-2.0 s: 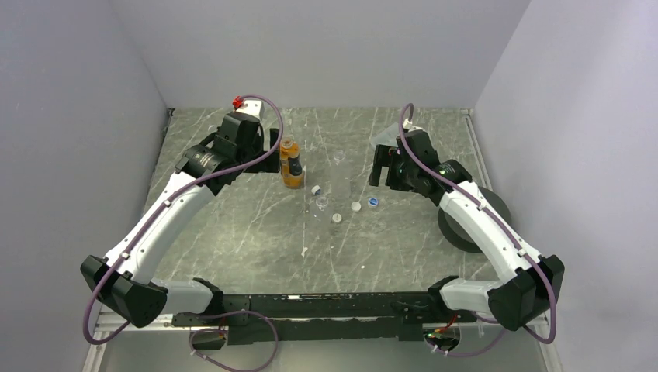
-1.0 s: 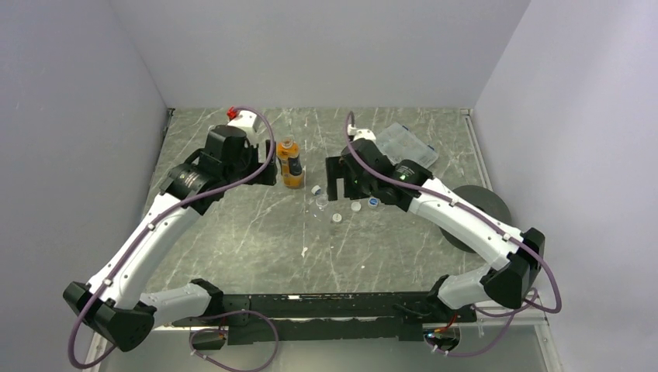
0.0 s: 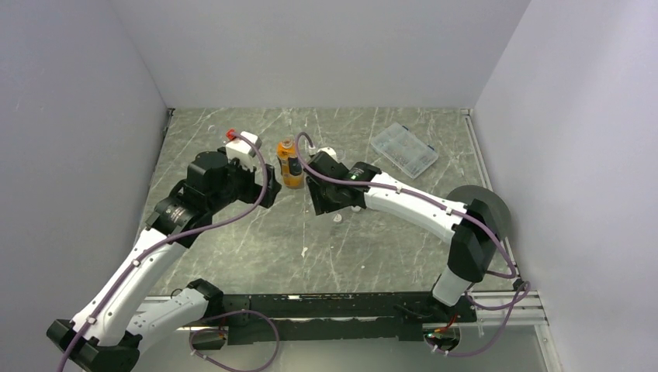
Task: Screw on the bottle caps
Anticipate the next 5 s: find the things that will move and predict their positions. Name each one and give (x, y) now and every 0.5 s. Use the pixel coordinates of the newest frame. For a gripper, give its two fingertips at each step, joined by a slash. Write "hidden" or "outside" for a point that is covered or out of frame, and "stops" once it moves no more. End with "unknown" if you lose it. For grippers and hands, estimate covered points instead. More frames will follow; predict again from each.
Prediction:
clear plastic bottle: (322, 213) (341, 197) (327, 202) (322, 203) (321, 201) (320, 193) (317, 195) stops
robot's left gripper: (251, 173)/(280, 186) (294, 187)/(309, 214) (323, 190)/(330, 221) (329, 196)/(333, 224) (329, 203)/(332, 211) (313, 197)/(318, 206) (312, 202)/(315, 214) stops
robot's right gripper: (320, 208)/(332, 204) (336, 189)/(349, 187) (331, 196)/(342, 192) (327, 195)/(338, 191) (322, 195)/(347, 186) (378, 176)/(410, 179) (377, 207)/(398, 209) (372, 200)/(387, 201) (369, 201)/(381, 202) stops

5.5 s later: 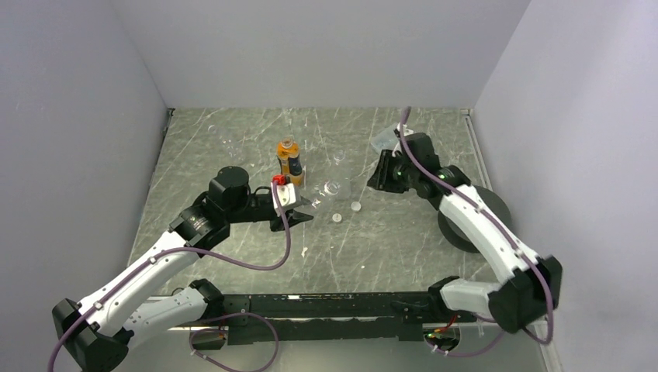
clear plastic bottle: (316, 199) (314, 199) (313, 199) (312, 203) (311, 204) (311, 202) (312, 200) (316, 194) (321, 194) (322, 199) (319, 219)
blue and white bottle cap: hidden hidden hidden (331, 195) (331, 194) (331, 193) (331, 190) (334, 181) (338, 180) (339, 185) (336, 206)
robot's left gripper: (311, 204)/(313, 216) (308, 203)/(311, 215) (308, 204)/(310, 216) (308, 208)/(310, 219) (307, 212)/(308, 224) (306, 212)/(307, 224) (307, 200)/(310, 212) (311, 192)/(316, 203) (318, 195)/(323, 206) (324, 194)/(329, 204) (326, 214)/(329, 225)
robot's right gripper: (370, 183)/(379, 184) (351, 179)/(357, 178) (335, 183)/(341, 181) (332, 189)/(339, 188) (330, 196)/(336, 195) (330, 199)/(336, 198) (330, 187)/(337, 188) (330, 175)/(338, 177) (334, 177)/(343, 180) (321, 175)/(346, 182) (340, 194)/(367, 188)

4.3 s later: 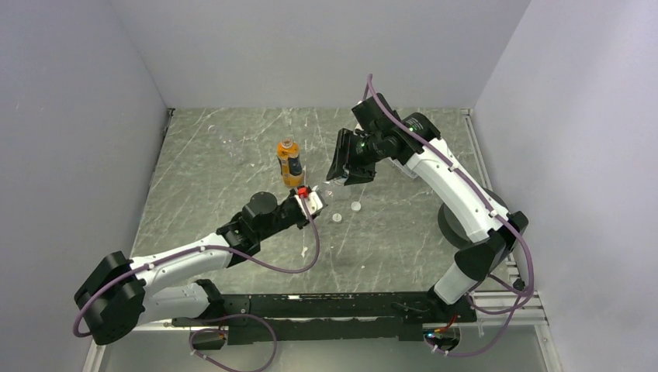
clear plastic bottle: (323, 193) (320, 212) (318, 229) (319, 231) (318, 230) (327, 200) (327, 188) (325, 186) (319, 213) (314, 243) (314, 247)
blue and white bottle cap: (340, 179) (337, 199) (335, 219) (335, 220) (335, 218) hidden (339, 169) hidden hidden (329, 229) (329, 234)
robot's left gripper: (322, 194)/(327, 204) (327, 205)/(331, 216) (326, 229)/(328, 240) (326, 233)/(328, 245) (325, 232)/(327, 243) (326, 196)/(331, 206) (324, 184)/(331, 193) (326, 184)/(333, 193) (323, 209)/(328, 219) (323, 248)/(324, 260) (323, 252)/(324, 263)
robot's right gripper: (328, 178)/(344, 182) (332, 188)/(361, 187) (333, 221)/(352, 205) (334, 220)/(349, 206) (336, 215)/(344, 209) (341, 180)/(351, 179) (337, 167)/(347, 168) (330, 169)/(348, 171) (336, 182)/(366, 176) (330, 229)/(347, 209) (328, 230)/(339, 215)

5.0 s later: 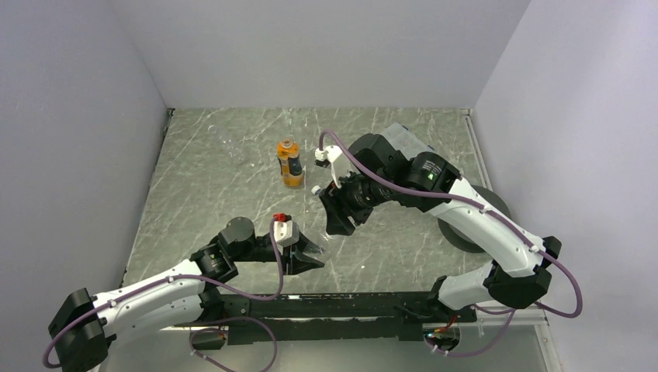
clear plastic bottle: (314, 248) (313, 248) (312, 248) (314, 241) (319, 223) (324, 205) (327, 192) (325, 189) (313, 209) (307, 222) (306, 226)
blue and white bottle cap: (329, 234) (329, 234) (328, 234) (328, 233) hidden hidden hidden hidden (326, 199) (324, 209) (323, 215)
robot's left gripper: (323, 252)/(324, 264) (323, 252)/(324, 263) (322, 253)/(323, 264) (321, 252)/(322, 263) (320, 250)/(322, 261) (320, 221)/(324, 231) (325, 188)/(332, 197) (329, 184)/(336, 193) (316, 214)/(318, 225) (314, 238)/(311, 250) (313, 240)/(311, 251)
robot's right gripper: (328, 230)/(339, 215) (328, 231)/(336, 219) (328, 230)/(334, 221) (327, 231)/(335, 220) (327, 229)/(333, 222) (329, 204)/(337, 199) (336, 168)/(346, 168) (317, 166)/(349, 166) (346, 192)/(372, 177) (324, 220)/(336, 202) (321, 220)/(330, 204)

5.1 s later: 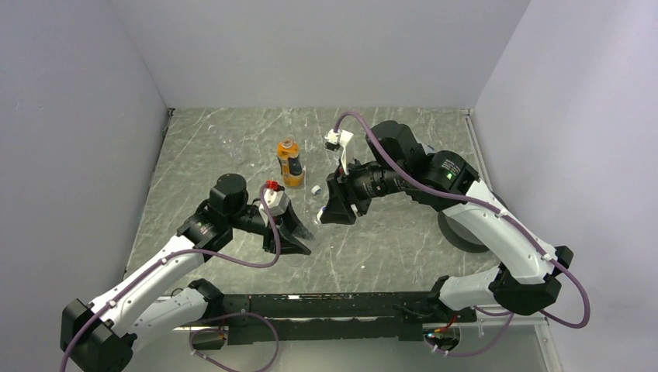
clear plastic bottle: (305, 226) (305, 214) (306, 202) (307, 208) (308, 214) (308, 218) (307, 219) (308, 214) (312, 191) (318, 195) (316, 210)
blue and white bottle cap: (323, 216) (320, 201) (318, 185) (322, 192) (326, 198) (327, 203) (326, 203) (326, 201) hidden (334, 180) (334, 195)
robot's left gripper: (313, 240)/(311, 251) (314, 238)/(311, 249) (307, 199)/(312, 208) (308, 184)/(315, 192) (313, 207)/(315, 217) (314, 234)/(311, 245) (316, 233)/(312, 244) (316, 229)/(314, 239) (311, 196)/(315, 206) (315, 200)/(318, 209) (320, 230)/(317, 239)
robot's right gripper: (321, 218)/(328, 206) (321, 214)/(326, 206) (313, 173)/(322, 169) (305, 159)/(333, 156) (335, 183)/(357, 171) (330, 209)/(339, 195) (324, 210)/(329, 199) (324, 203)/(329, 197) (319, 167)/(329, 165) (320, 166)/(351, 160) (336, 205)/(345, 190)

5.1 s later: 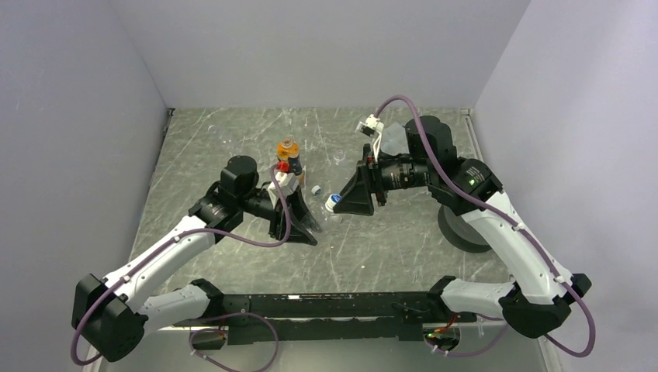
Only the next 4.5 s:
clear plastic bottle: (315, 216) (315, 216) (315, 217) (316, 214) (318, 195) (323, 184) (314, 204) (312, 210) stops
blue and white bottle cap: (334, 201) (334, 202) (333, 203) (333, 202) (333, 179) (340, 164) (333, 188) (330, 195) stops
robot's left gripper: (321, 232)/(317, 241) (321, 233)/(317, 243) (322, 233)/(317, 243) (322, 233)/(318, 242) (316, 197)/(319, 207) (318, 188)/(323, 198) (316, 214)/(316, 224) (317, 226)/(314, 236) stops
robot's right gripper: (334, 207)/(340, 193) (330, 206)/(333, 196) (330, 206)/(333, 196) (330, 203)/(333, 196) (324, 167)/(332, 164) (325, 160)/(344, 158) (341, 182)/(362, 168) (329, 205)/(339, 191) (323, 206)/(331, 194) (325, 201)/(334, 190)

